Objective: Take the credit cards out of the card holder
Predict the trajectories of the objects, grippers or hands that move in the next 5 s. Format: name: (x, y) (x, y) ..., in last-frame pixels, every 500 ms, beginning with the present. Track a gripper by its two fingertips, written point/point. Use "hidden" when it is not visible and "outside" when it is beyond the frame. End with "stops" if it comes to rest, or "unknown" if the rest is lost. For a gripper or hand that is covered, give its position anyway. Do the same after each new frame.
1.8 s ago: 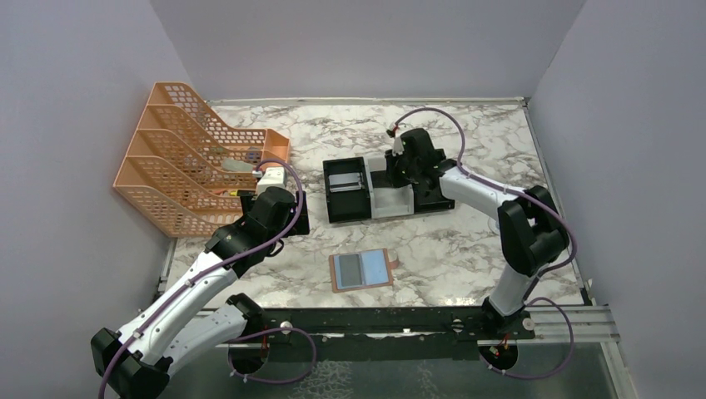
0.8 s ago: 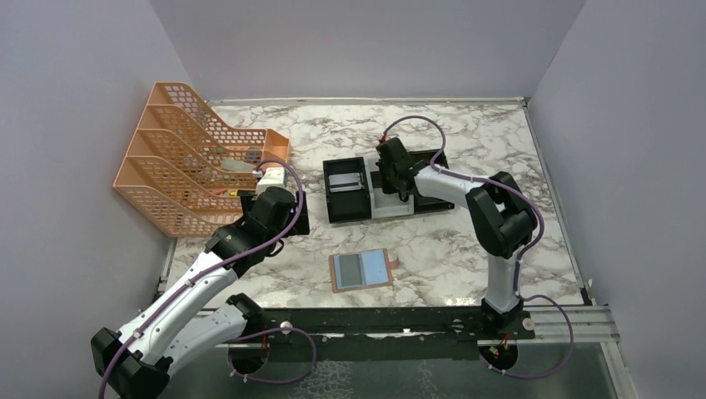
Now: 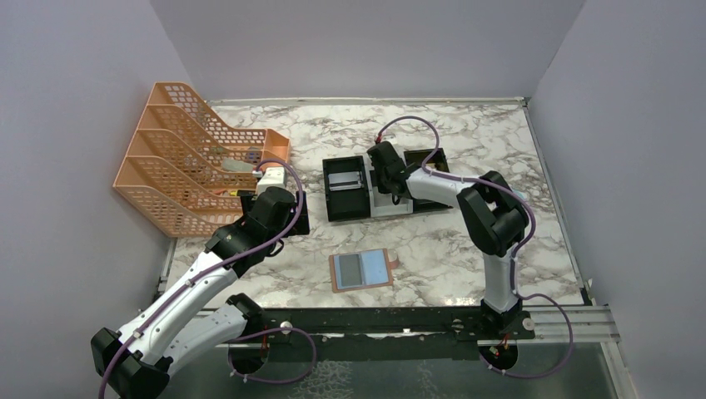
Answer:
robot's left gripper: (269, 218)/(303, 216) (268, 218)/(303, 215) (268, 217)/(302, 215) (266, 216)/(301, 213) (263, 217)/(297, 212) (262, 217)/(297, 212) (263, 217)/(297, 212) (263, 217)/(297, 212) (285, 230)/(316, 227) (322, 251)/(344, 250) (338, 268)/(355, 266)
robot's right gripper: (385, 184)/(387, 183) (385, 178)/(388, 178) (379, 167)/(408, 162) (355, 237)/(376, 230) (344, 258)/(361, 253) (343, 263)/(358, 258) (343, 262)/(353, 259) (348, 260)/(349, 260) stops

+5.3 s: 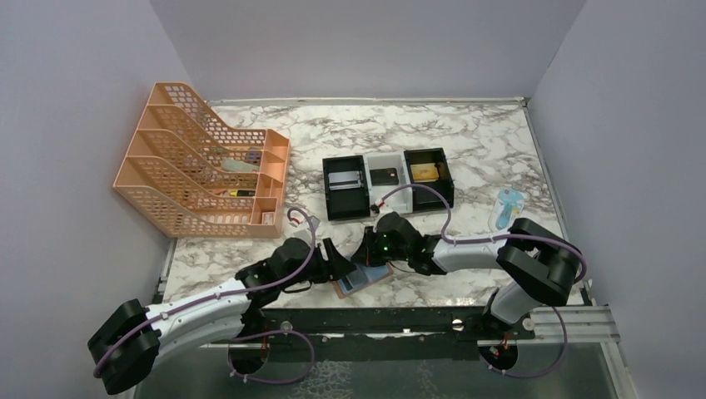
black credit card: (354, 276) (354, 275) (354, 274) (355, 273) (360, 271) (369, 267) stops
robot's left gripper: (342, 269)/(355, 266) (344, 267)/(351, 265) (343, 270)/(349, 268) (348, 266)/(353, 264) (362, 263)/(370, 262) (364, 262)/(380, 261) (361, 265)/(374, 265) stops
robot's right gripper: (352, 260)/(352, 260) (354, 259)/(354, 259) (355, 257)/(355, 257) (358, 252)/(361, 252) (383, 234)/(389, 235) (388, 243)/(395, 243) (384, 254)/(390, 254) (384, 261)/(387, 260) (386, 273)/(388, 273) (386, 262)/(388, 262) (383, 269)/(384, 269)

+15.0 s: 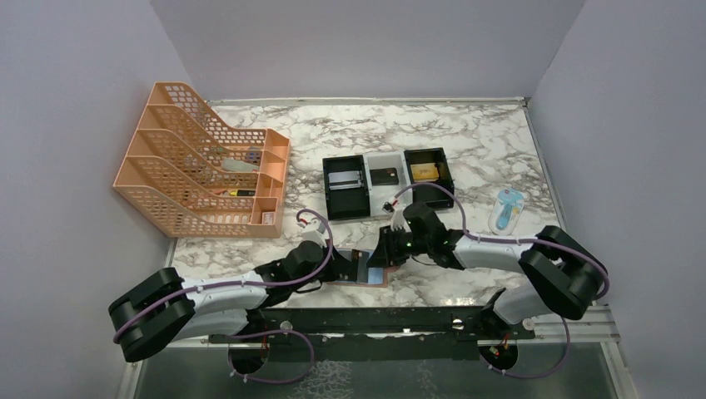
black credit card: (360, 266) (361, 267) (360, 265) (356, 261) (352, 259) (342, 252) (335, 248) (343, 248) (351, 244) (358, 240) (359, 239)
robot's left gripper: (353, 264)/(353, 264) (355, 264)/(356, 264) (360, 267)/(360, 267) (357, 264)/(357, 264) (354, 259)/(354, 259) (337, 253)/(337, 253) (332, 251)/(332, 251) (343, 251)/(343, 251) (344, 242)/(344, 242) (354, 241)/(354, 241) (354, 243)/(354, 243)
robot's right gripper: (367, 265)/(370, 264) (370, 266)/(372, 266) (370, 266)/(372, 265) (374, 264)/(376, 264) (369, 264)/(371, 263) (359, 259)/(362, 259) (361, 263)/(364, 263) (370, 249)/(382, 245) (388, 233)/(400, 231) (379, 248)/(382, 245) (369, 245)/(370, 243)

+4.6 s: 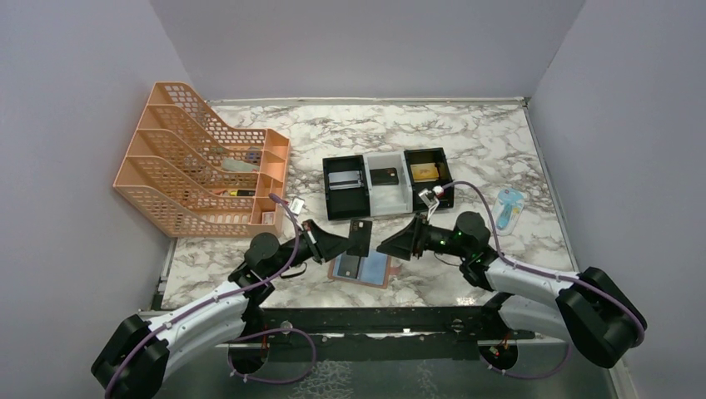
black credit card: (359, 239) (359, 239) (359, 240) (359, 242) (367, 225) (383, 195) hidden hidden hidden hidden hidden
robot's left gripper: (355, 241)/(355, 241) (354, 243)/(354, 243) (355, 243)/(355, 243) (355, 243)/(355, 243) (351, 245)/(355, 246) (334, 235)/(352, 231) (318, 242)/(344, 239) (313, 238)/(341, 236) stops
robot's right gripper: (378, 248)/(381, 245) (368, 245)/(368, 244) (366, 245)/(366, 244) (364, 244)/(364, 244) (366, 242)/(366, 242) (388, 204)/(388, 204) (393, 179)/(393, 179) (391, 170)/(391, 170) (388, 169)/(388, 169) (389, 171)/(389, 171) (386, 175)/(387, 173)

